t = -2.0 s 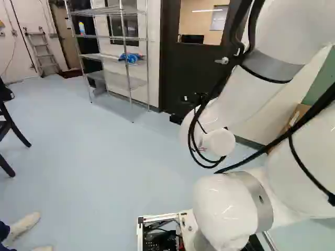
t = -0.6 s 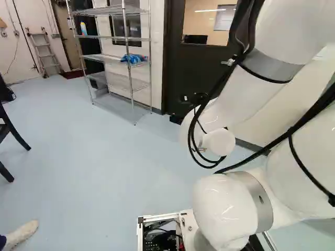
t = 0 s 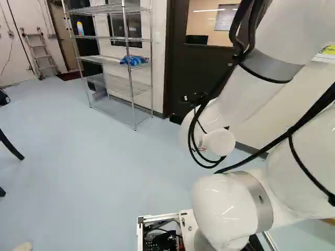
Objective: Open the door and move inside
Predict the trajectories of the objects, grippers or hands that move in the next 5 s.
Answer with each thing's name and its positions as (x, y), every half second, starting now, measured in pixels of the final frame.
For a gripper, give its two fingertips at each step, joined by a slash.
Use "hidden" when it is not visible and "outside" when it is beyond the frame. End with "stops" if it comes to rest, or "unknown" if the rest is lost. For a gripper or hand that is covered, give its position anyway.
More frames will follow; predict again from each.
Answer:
black door with window: (206, 62) (202, 64) (191, 66) (177, 67) (162, 69) (145, 71) (125, 75) (117, 79) (119, 80) stops
robot's right gripper: (173, 114)/(196, 113) (173, 114)/(196, 113) (173, 114)/(196, 113) (173, 114)/(196, 113) (173, 114)/(196, 113) (173, 114)/(196, 113) (173, 114)/(196, 113) (173, 114)/(196, 113) (173, 114)/(196, 113) (172, 112)/(195, 111) (172, 107)/(193, 106)

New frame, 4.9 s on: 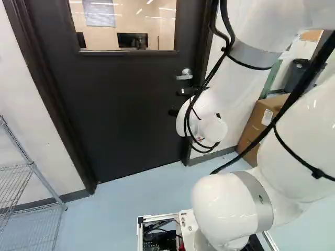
robot's right gripper: (172, 108)/(193, 107) (171, 100)/(192, 99) (169, 93)/(190, 91) (167, 86)/(187, 83) (165, 79)/(185, 76) (164, 73)/(185, 70) (164, 72)/(183, 68) (163, 75)/(181, 72) (162, 80)/(181, 77) (163, 86)/(181, 83) (164, 91)/(182, 88)

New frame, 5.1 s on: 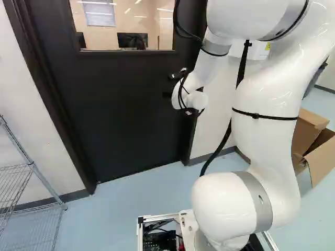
black door with window: (119, 80) (119, 80) (119, 80) (119, 80) (118, 79) (117, 79) (115, 78) (114, 78) (113, 77) stops
robot's right gripper: (164, 92)/(182, 89) (164, 95)/(181, 92) (163, 93)/(179, 90) (162, 91)/(178, 88) (160, 89)/(176, 86) (159, 87)/(174, 85) (157, 86)/(171, 84) (154, 84)/(169, 83) (151, 83)/(166, 82) (148, 82)/(163, 82) (147, 83)/(162, 82)

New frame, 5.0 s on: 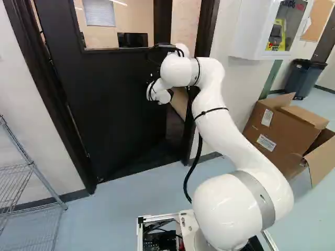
robot's right gripper: (147, 83)/(162, 82) (147, 84)/(162, 84) (147, 86)/(163, 86) (149, 89)/(165, 88) (151, 91)/(168, 90) (154, 93)/(172, 93) (157, 96)/(175, 95) (159, 99)/(179, 98) (162, 103)/(183, 102) (166, 107)/(188, 106) (167, 110)/(190, 108)

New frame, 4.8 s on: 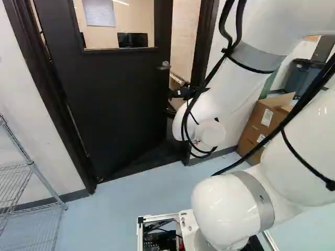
black door with window: (111, 77) (111, 77) (119, 77) (126, 78) (134, 78) (144, 80) (150, 82) (157, 85) (162, 87) stops

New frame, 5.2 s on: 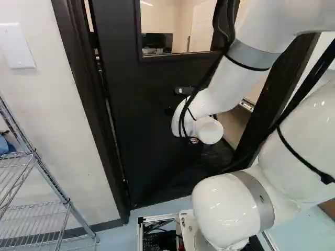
black door with window: (163, 87) (163, 87) (161, 87) (158, 86) (155, 85) (151, 84) (148, 84) (145, 83) (142, 83) (139, 82) (137, 82)
robot's right gripper: (169, 107)/(191, 107) (171, 104)/(192, 106) (170, 102)/(191, 104) (167, 100)/(187, 103) (163, 99)/(183, 101) (160, 98)/(180, 100) (157, 98)/(176, 99) (153, 97)/(172, 98) (149, 97)/(168, 97) (146, 97)/(165, 96) (142, 96)/(161, 95)

